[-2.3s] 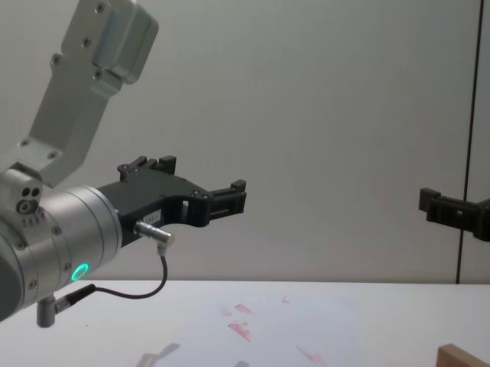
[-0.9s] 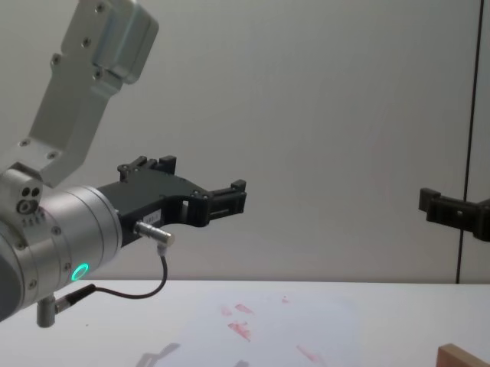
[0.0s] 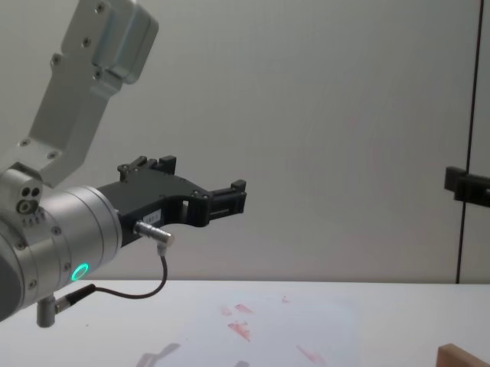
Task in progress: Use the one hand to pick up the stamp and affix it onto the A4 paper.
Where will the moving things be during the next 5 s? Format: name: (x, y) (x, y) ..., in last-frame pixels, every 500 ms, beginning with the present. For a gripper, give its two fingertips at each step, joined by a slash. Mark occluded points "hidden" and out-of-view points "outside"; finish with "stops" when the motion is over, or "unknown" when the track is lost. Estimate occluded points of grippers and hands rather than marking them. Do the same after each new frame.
wooden stamp: (461, 365) (461, 365) (461, 365) (461, 365) (461, 365) (461, 365) (459, 365) (452, 352) (431, 325) (380, 319) (328, 313)
right gripper: (451, 177)/(488, 162) (467, 209)/(488, 193) (476, 289)/(488, 271) (459, 339)/(488, 319) (437, 363)/(488, 344) (431, 365)/(480, 350) (433, 365)/(469, 354) (435, 351)/(459, 343) (416, 320)/(440, 313) (366, 315)/(389, 307) (316, 309)/(337, 301)

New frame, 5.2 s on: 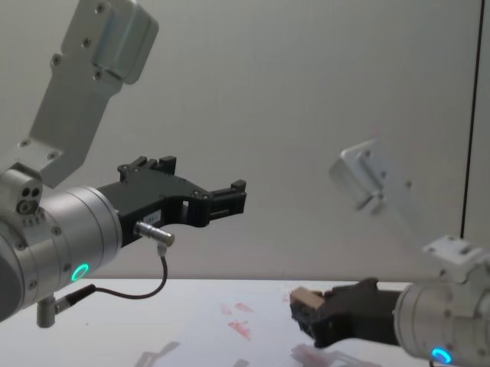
wooden stamp: (307, 310) (299, 342) (302, 346) (309, 338) (322, 280) (360, 222) (419, 246) (459, 290) (461, 317) (453, 336) (456, 347)
white A4 paper with red marks: (270, 329) (270, 329) (274, 332) (280, 327) (281, 324) (280, 327) stops
right gripper: (296, 307)/(317, 298) (288, 340)/(309, 330) (291, 346)/(312, 335) (298, 337)/(319, 328) (310, 278)/(331, 271) (347, 218)/(367, 213) (405, 240)/(427, 235) (445, 285)/(468, 278) (446, 313)/(470, 305) (436, 332)/(464, 323) (434, 345)/(468, 333)

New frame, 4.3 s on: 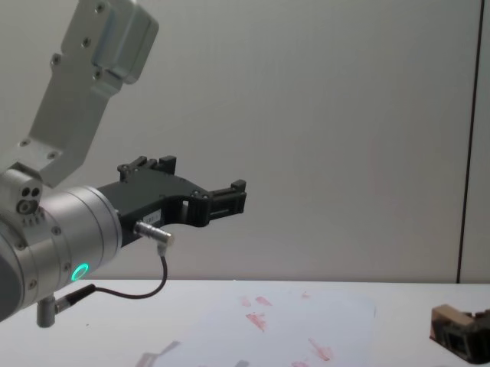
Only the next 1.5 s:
wooden stamp: (452, 331) (455, 342) (457, 354) (459, 365)
right gripper: (437, 327)/(462, 319) (435, 340)/(467, 329) (433, 353)/(471, 339) (431, 365)/(476, 349)

